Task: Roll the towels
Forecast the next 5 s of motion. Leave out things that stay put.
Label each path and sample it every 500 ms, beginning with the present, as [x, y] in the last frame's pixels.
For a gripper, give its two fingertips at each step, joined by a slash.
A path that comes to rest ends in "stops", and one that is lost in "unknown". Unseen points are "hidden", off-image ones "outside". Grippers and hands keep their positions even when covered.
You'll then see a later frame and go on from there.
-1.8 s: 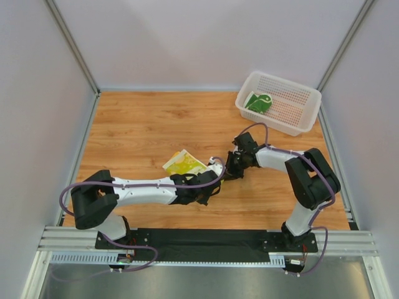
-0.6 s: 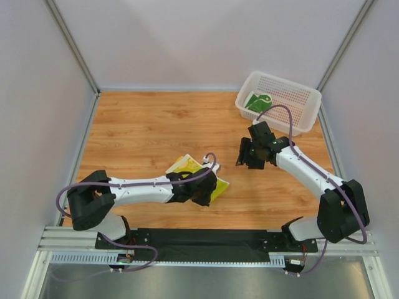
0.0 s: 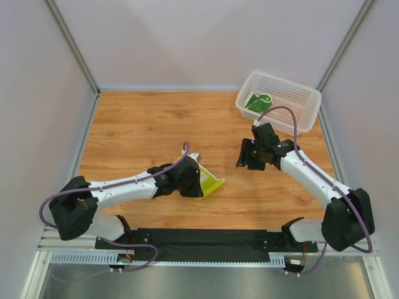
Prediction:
yellow patterned towel: [197, 177] [193, 176] [190, 176] [190, 176] [190, 175] [190, 174] [191, 173] [192, 172] [192, 170] [193, 170] [194, 174]
robot's left gripper: [202, 195]/[202, 195] [194, 192]/[194, 192] [192, 194]/[192, 194] [192, 193]/[192, 193] [179, 199]/[180, 198] [189, 184]/[194, 186] [202, 188]/[206, 191] [197, 188]/[205, 194] [198, 189]/[198, 189] [200, 190]/[200, 190] [201, 193]/[201, 193]
robot's right gripper: [237, 165]/[247, 167] [219, 175]/[224, 174] [206, 181]/[208, 181] [207, 181]/[210, 181] [207, 179]/[209, 179] [208, 178]/[210, 178] [210, 179]/[212, 179] [211, 178]/[213, 178] [210, 177]/[212, 177] [211, 172]/[213, 172] [221, 166]/[230, 166]

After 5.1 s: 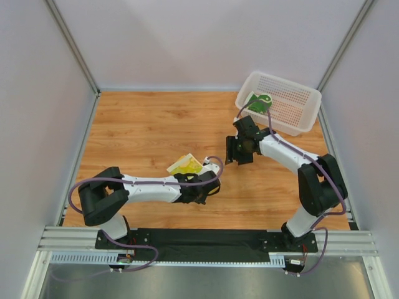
yellow patterned towel: [194, 176] [200, 187] [199, 187] [195, 184] [189, 181] [187, 176] [186, 176] [187, 175] [189, 176] stops
robot's left gripper: [201, 196]/[201, 196] [205, 204]/[205, 204] [202, 199]/[202, 199] [197, 196]/[197, 196] [193, 196]/[193, 196] [193, 189]/[193, 189] [193, 188]/[193, 188] [184, 183]/[184, 183] [183, 186]/[185, 186] [202, 189]/[204, 189] [200, 191]/[202, 192]
robot's right gripper: [226, 163]/[238, 163] [232, 166]/[245, 166] [229, 172]/[242, 173] [217, 179]/[228, 179] [205, 184]/[215, 184] [198, 184]/[208, 184] [195, 180]/[197, 181] [194, 179]/[196, 180] [200, 181]/[203, 181] [202, 183]/[205, 183] [204, 183]/[206, 183]

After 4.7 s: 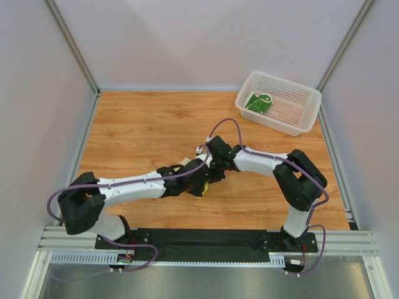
yellow patterned towel: [190, 178] [190, 176] [190, 175] [192, 173] [193, 172] [194, 173] [196, 178] [198, 183] [199, 192] [196, 194] [193, 194]
robot's left gripper: [202, 188]/[204, 189] [201, 190]/[203, 191] [192, 188]/[196, 190] [194, 186]/[200, 188] [196, 185]/[202, 187] [197, 186]/[207, 190] [200, 187]/[200, 187] [201, 199]/[201, 199] [200, 208]/[200, 208] [192, 204]/[192, 204] [191, 205]/[191, 205]
robot's right gripper: [203, 183]/[205, 183] [204, 183]/[206, 183] [202, 183]/[205, 183] [205, 179]/[213, 179] [213, 173]/[220, 174] [213, 171]/[218, 171] [214, 168]/[219, 169] [223, 163]/[228, 164] [238, 158]/[244, 159] [229, 173]/[237, 175] [206, 185]/[216, 185]

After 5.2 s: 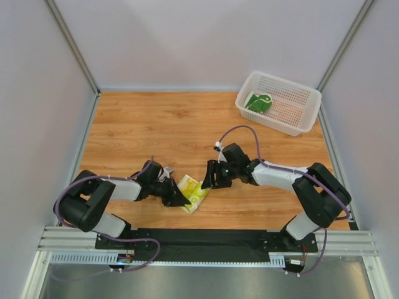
yellow patterned towel: [193, 194] [191, 194] [189, 191] [189, 187] [190, 187] [192, 187] [194, 186] [196, 186] [200, 190] [204, 197] [196, 196]
robot's left gripper: [190, 204]/[190, 204] [189, 204]/[189, 204] [183, 199]/[184, 197] [170, 193]/[173, 192] [187, 186]/[190, 187] [192, 191]/[197, 195] [191, 196]/[198, 201] [192, 196]/[197, 200] [199, 200]/[199, 200] [203, 210]/[203, 210] [195, 203]/[195, 203]
robot's right gripper: [202, 187]/[211, 187] [198, 190]/[203, 190] [199, 187]/[201, 187] [201, 182]/[203, 182] [202, 182]/[204, 182] [202, 181]/[204, 180] [201, 180]/[204, 179] [202, 179]/[204, 179] [208, 183]/[211, 182] [224, 175]/[233, 176] [231, 171]/[242, 173]

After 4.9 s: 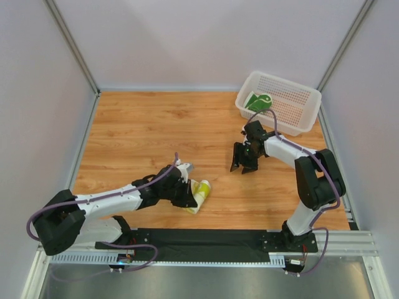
yellow patterned towel: [197, 196] [189, 196] [185, 195] [183, 195] [181, 194] [191, 175] [211, 141] [231, 107] [257, 102] [274, 102] [272, 111]
robot's left gripper: [196, 205]/[196, 205] [187, 205]/[187, 205] [183, 203]/[183, 203] [181, 204]/[181, 204] [180, 203]/[180, 203] [177, 205]/[179, 202] [169, 200]/[172, 197] [161, 179]/[164, 178] [154, 177]/[158, 177] stops
robot's right gripper: [231, 170]/[241, 172] [229, 171]/[238, 173] [204, 185]/[213, 185] [187, 194]/[195, 193] [179, 194]/[185, 192] [179, 193]/[179, 193] [184, 162]/[184, 162] [230, 107]/[231, 107] [267, 90]/[267, 91] [277, 104]/[277, 104] [275, 113]/[275, 114]

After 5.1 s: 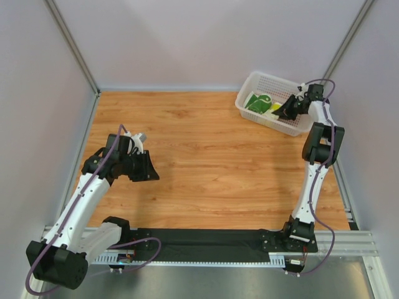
robot's left gripper: [155, 178]/[159, 177] [155, 178]/[159, 177] [155, 178]/[158, 177] [154, 178]/[158, 177] [152, 177]/[157, 176] [135, 164]/[154, 163] [119, 149]/[140, 150] [120, 153]/[140, 153] [122, 149]/[141, 149] stops
robot's right gripper: [274, 115]/[275, 116] [271, 113]/[276, 117] [273, 110]/[282, 117] [278, 99]/[288, 107] [271, 110]/[284, 116] [253, 131]/[270, 130] [253, 131]/[271, 129] [253, 132]/[271, 130] [253, 133]/[271, 131] [252, 133]/[270, 132] [262, 139]/[284, 142]

